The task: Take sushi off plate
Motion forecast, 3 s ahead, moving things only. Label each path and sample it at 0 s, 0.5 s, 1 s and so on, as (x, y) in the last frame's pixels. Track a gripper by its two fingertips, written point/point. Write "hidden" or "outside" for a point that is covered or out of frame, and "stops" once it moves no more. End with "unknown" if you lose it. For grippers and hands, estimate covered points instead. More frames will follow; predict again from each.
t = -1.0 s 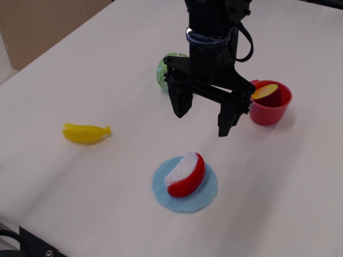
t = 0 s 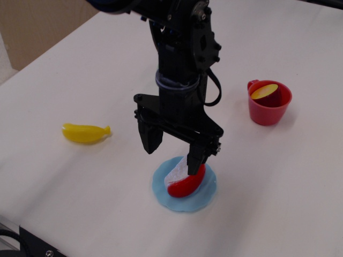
red and white sushi: (185, 175) (184, 175) (177, 173) (186, 155) (219, 133) (221, 139) (221, 140)
black robot gripper: (150, 154)/(192, 175) (157, 169)/(195, 189) (162, 181)/(189, 194) (171, 162)/(199, 175) (204, 140)/(232, 150) (205, 146)/(233, 156) (193, 137)/(233, 152)

